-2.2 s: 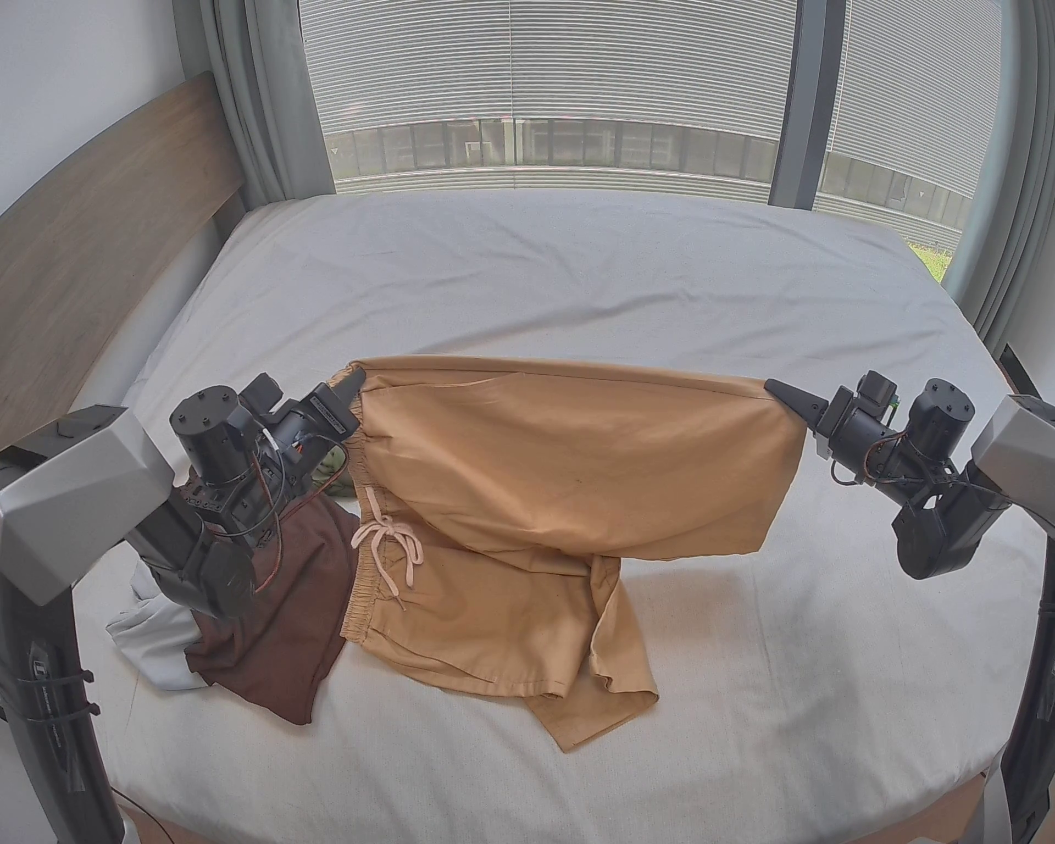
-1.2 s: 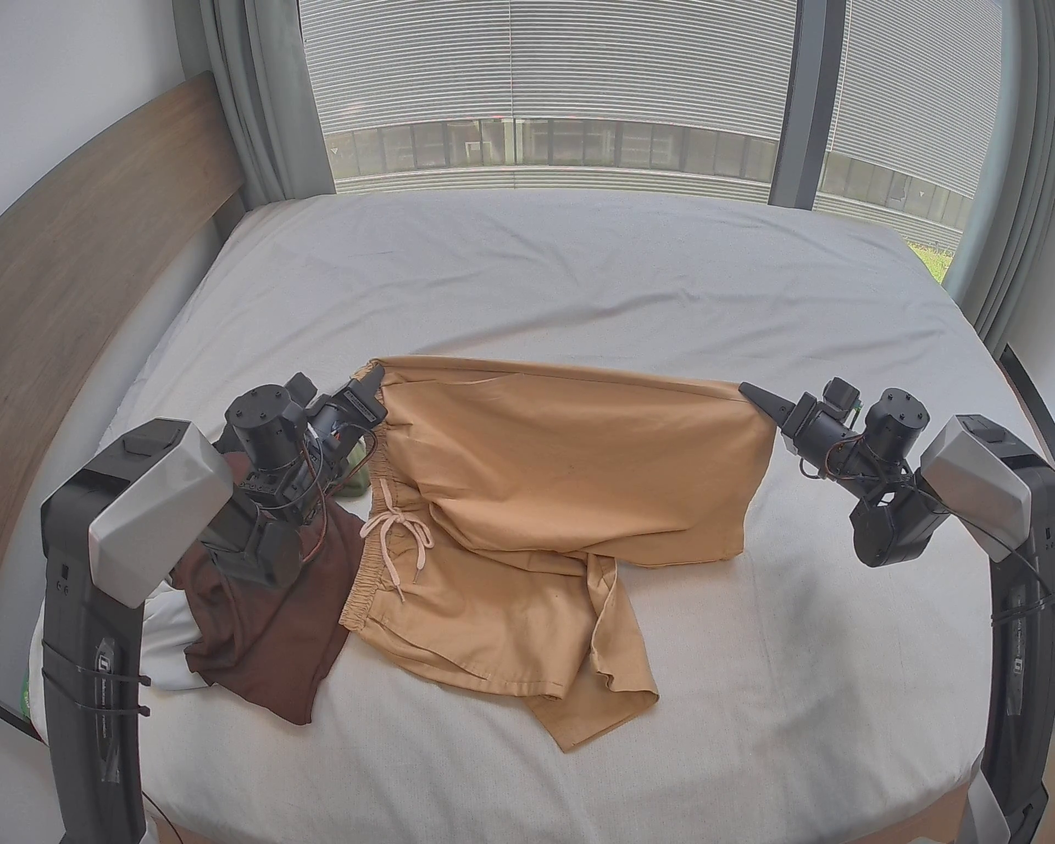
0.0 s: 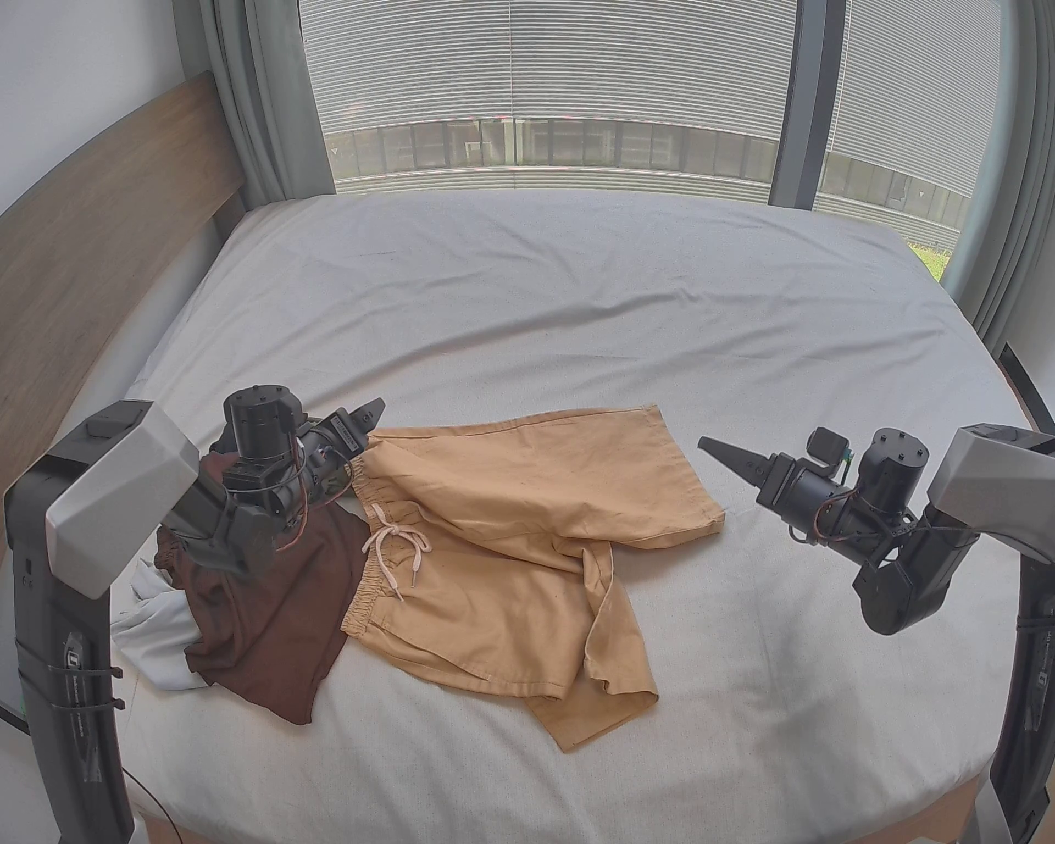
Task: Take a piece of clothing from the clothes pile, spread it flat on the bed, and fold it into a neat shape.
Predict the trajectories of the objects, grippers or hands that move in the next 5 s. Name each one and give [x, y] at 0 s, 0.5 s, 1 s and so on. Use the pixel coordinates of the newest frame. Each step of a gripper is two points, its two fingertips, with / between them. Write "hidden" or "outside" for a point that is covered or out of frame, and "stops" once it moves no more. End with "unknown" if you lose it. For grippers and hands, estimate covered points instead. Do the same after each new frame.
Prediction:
tan drawstring shorts: [526, 552] [526, 552] [526, 552] [526, 552] [526, 552] [526, 552] [526, 552] [528, 553] [544, 557] [551, 555] [555, 554]
robot's left gripper: [327, 437]/[378, 402] [318, 480]/[370, 450] [327, 495]/[379, 474] [333, 508]/[386, 488] [335, 509]/[387, 489] [336, 509]/[388, 489] [337, 509]/[389, 489] [339, 507]/[391, 487] [348, 511]/[400, 493] [352, 516]/[404, 498] [359, 529]/[412, 514]
robot's right gripper: [706, 436]/[732, 454] [665, 519]/[699, 519] [626, 590]/[666, 579] [585, 657]/[630, 636] [571, 644]/[623, 611] [567, 641]/[620, 605] [570, 646]/[621, 612] [617, 621]/[619, 620] [703, 565]/[705, 564] [718, 540]/[721, 539] [730, 529]/[732, 528]

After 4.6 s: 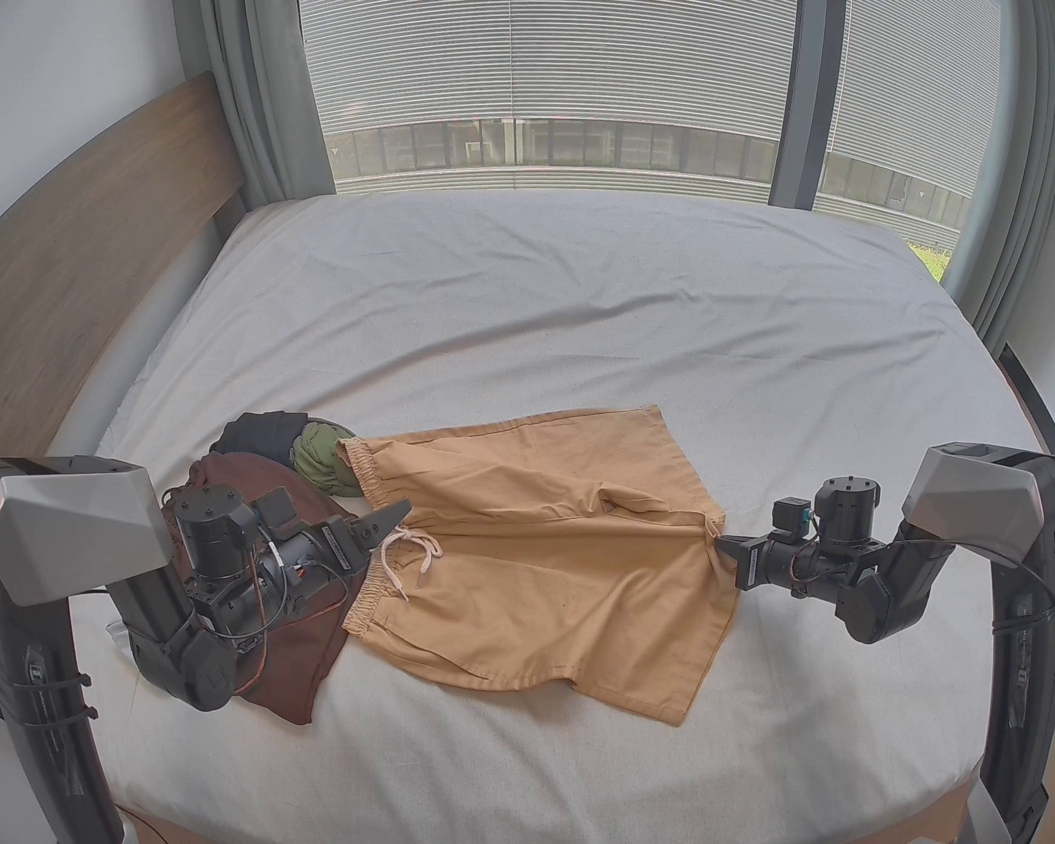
robot's left gripper: [353, 518]/[405, 502] [360, 531]/[412, 515] [353, 539]/[405, 524] [337, 572]/[389, 552] [340, 601]/[391, 581] [346, 614]/[397, 595] [354, 620]/[405, 601] [367, 618]/[395, 608] [376, 608]/[380, 606] stops
robot's right gripper: [721, 536]/[723, 535] [730, 529]/[732, 529] [716, 518]/[767, 511] [750, 523]/[801, 519] [752, 524]/[803, 520] [750, 526]/[801, 522] [749, 525]/[800, 521] [746, 533]/[797, 528] [718, 619]/[771, 610] [685, 675]/[739, 672] [670, 681]/[723, 680]

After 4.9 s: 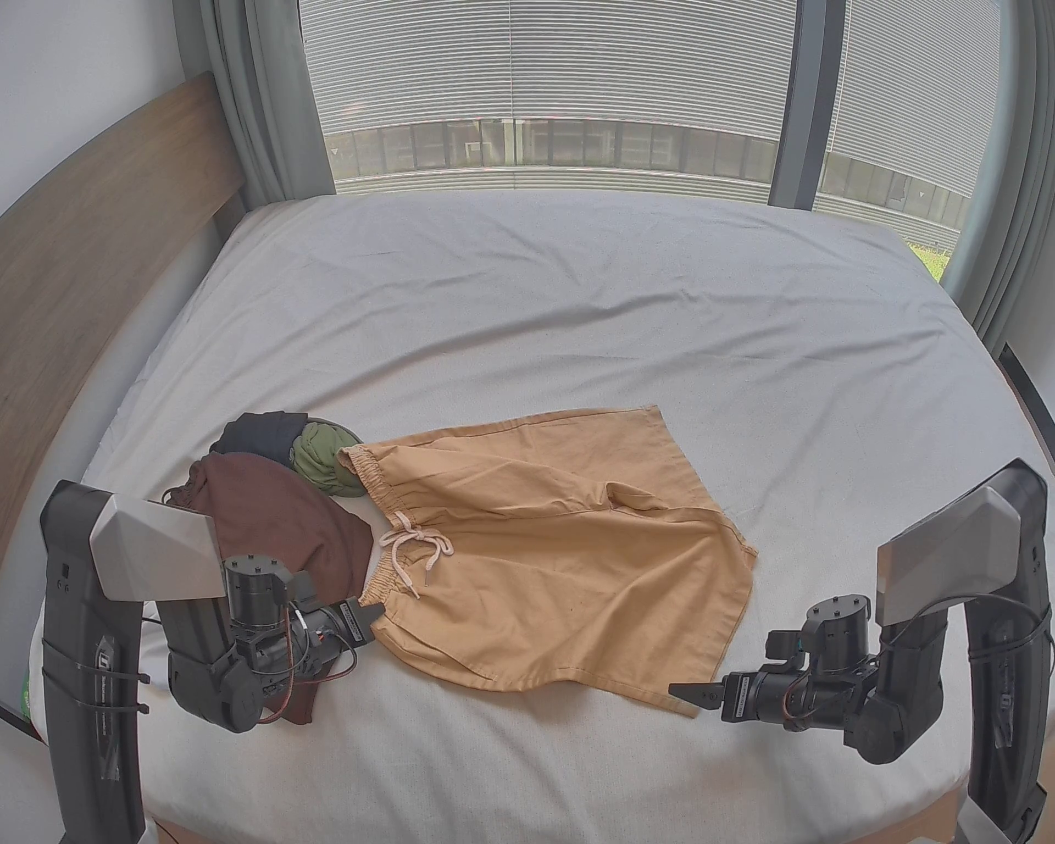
tan drawstring shorts: [559, 556] [559, 556] [559, 556] [559, 557] [554, 574] [552, 585] [551, 593] [551, 598] [551, 598] [551, 600] [552, 607]
robot's left gripper: [377, 606]/[382, 605] [377, 605]/[382, 604] [378, 606]/[382, 605] [379, 610]/[383, 608] [372, 640]/[376, 639] [350, 689]/[355, 689] [352, 690]/[357, 690] [354, 699]/[359, 699] [355, 699]/[360, 699] [355, 699]/[360, 699] [354, 725]/[359, 726]
robot's right gripper: [673, 683]/[726, 680] [649, 693]/[701, 699] [669, 698]/[679, 699] [683, 700]/[686, 700] [726, 708]/[730, 708] [738, 729]/[742, 729] [739, 734]/[742, 734] [711, 741]/[766, 737] [709, 737]/[762, 734] [735, 734]/[738, 734] [746, 734]/[749, 733]

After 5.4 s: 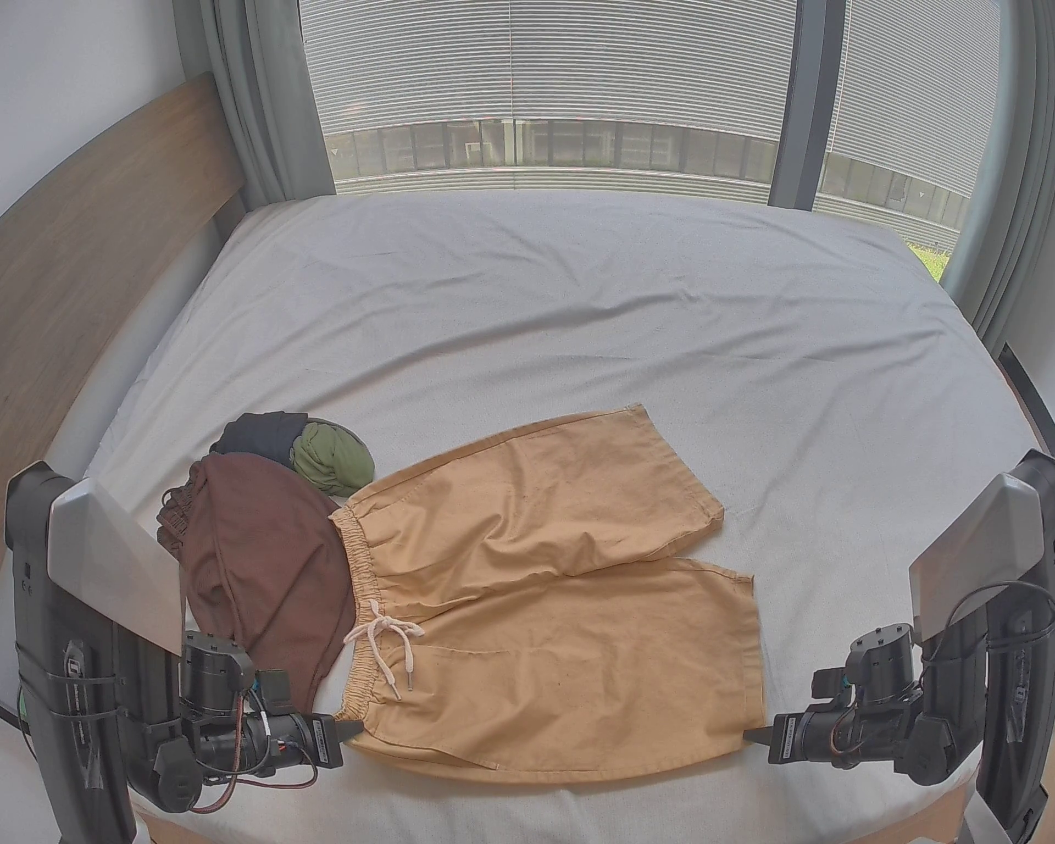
tan drawstring shorts: [552, 608] [553, 586] [550, 564] [549, 545] [552, 526] [557, 514] [552, 509] [550, 504] [547, 505] [543, 509] [537, 514]
robot's left gripper: [356, 725]/[361, 725] [366, 663]/[370, 663] [361, 596]/[366, 596] [355, 583]/[360, 582] [346, 564]/[350, 563] [338, 550]/[342, 549] [330, 534]/[334, 532] [328, 532]/[332, 529] [330, 522]/[334, 520] [334, 520]/[338, 518] [306, 524]/[347, 491]
robot's right gripper: [747, 731]/[750, 731] [763, 662]/[766, 661] [772, 588]/[775, 588] [768, 549]/[771, 549] [764, 493]/[766, 494] [747, 423]/[750, 424] [729, 402]/[732, 404] [706, 382]/[709, 384] [686, 382]/[689, 383] [677, 391]/[680, 392] [660, 368]/[695, 388]

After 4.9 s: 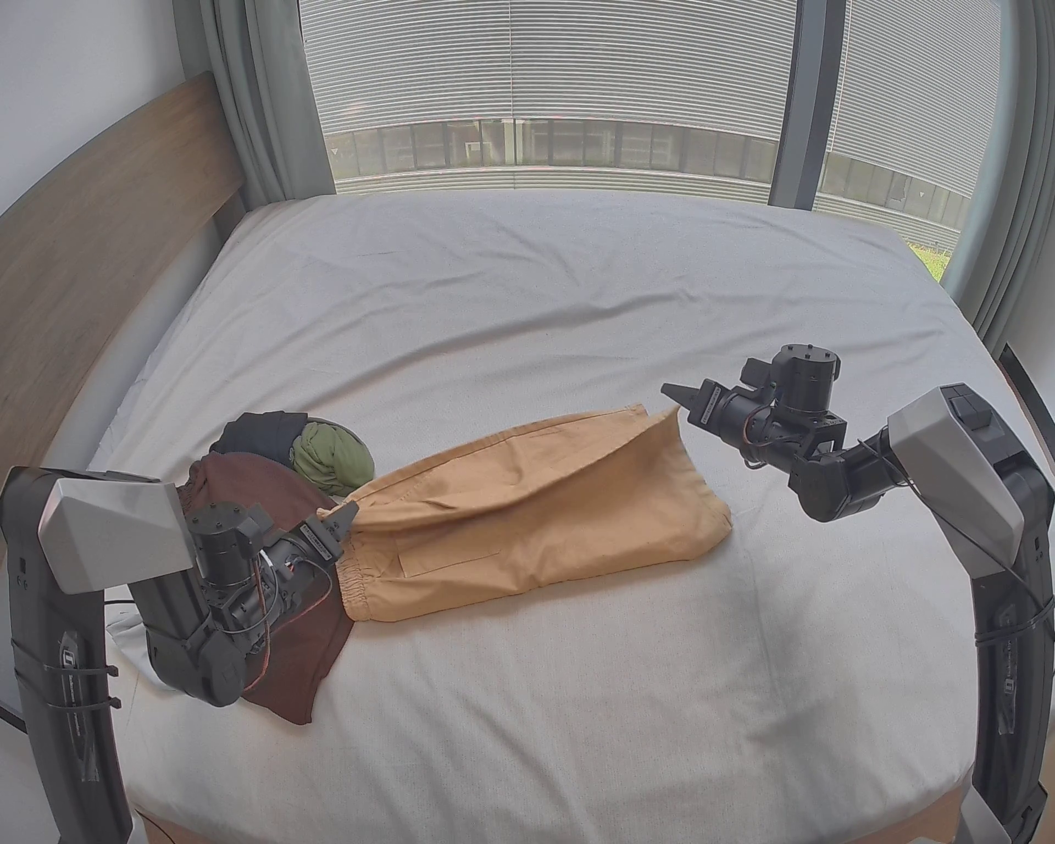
tan drawstring shorts: [537, 514] [535, 514] [532, 513] [531, 513] [531, 513] [531, 513] [531, 513] [531, 513] [531, 513] [542, 522] [571, 547]
robot's left gripper: [322, 527]/[351, 506] [288, 520]/[332, 482] [297, 510]/[342, 471] [303, 504]/[349, 466] [317, 519]/[365, 483] [319, 525]/[368, 490] stops
robot's right gripper: [668, 385]/[686, 394] [658, 378]/[702, 406] [679, 317]/[704, 378] [684, 368]/[723, 415] [671, 499]/[715, 526] [666, 537]/[710, 562] [644, 522]/[687, 546] [619, 505]/[661, 532] [627, 515]/[653, 532] [647, 533]/[651, 536] [697, 567]/[702, 569]

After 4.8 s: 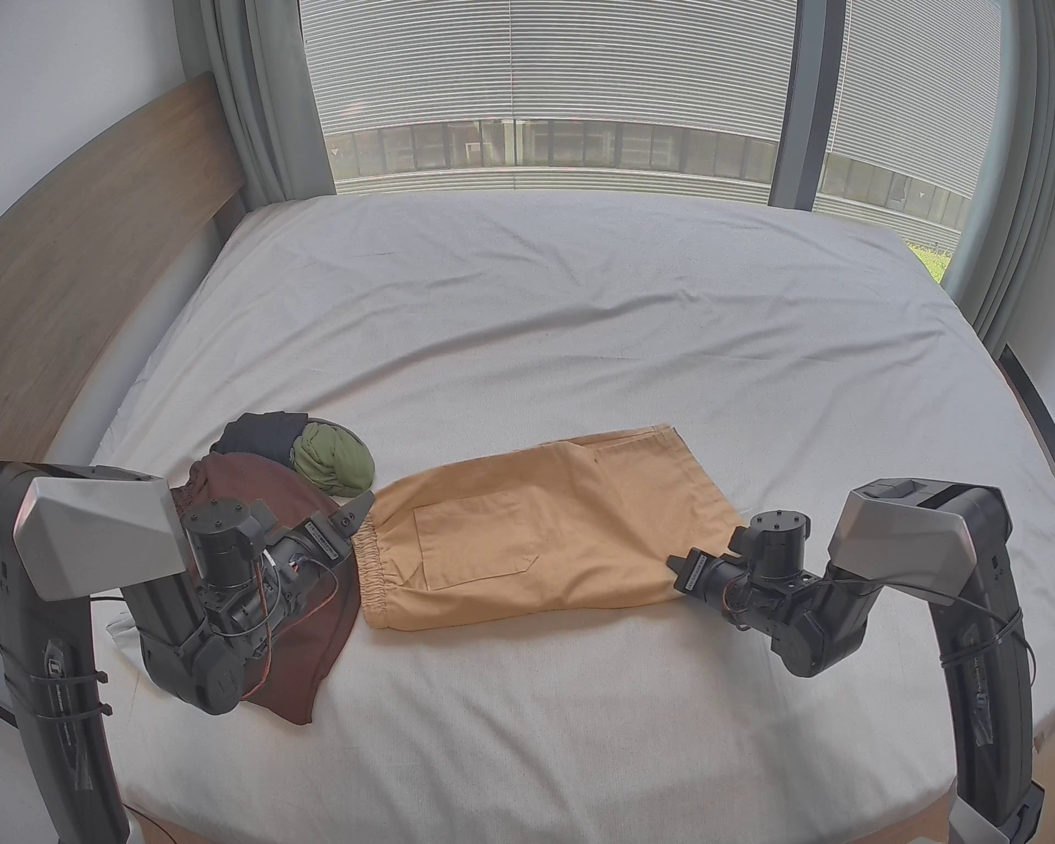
tan drawstring shorts: [557, 534] [592, 565] [620, 592] stops
robot's left gripper: [321, 529]/[369, 495] [322, 531]/[370, 496] [344, 551]/[395, 520] [365, 577]/[416, 549] [377, 590]/[428, 563] [390, 601]/[443, 575] [405, 626]/[458, 602] [434, 629]/[486, 606] [452, 615]/[502, 591] [471, 610]/[481, 605] [451, 595]/[457, 592]
robot's right gripper: [674, 555]/[679, 558] [722, 602]/[727, 603] [759, 628]/[764, 630] [727, 657]/[780, 669] [740, 672]/[791, 680] [704, 606]/[749, 610] [702, 590]/[744, 598] [702, 583]/[743, 592] [703, 579]/[744, 588] stops

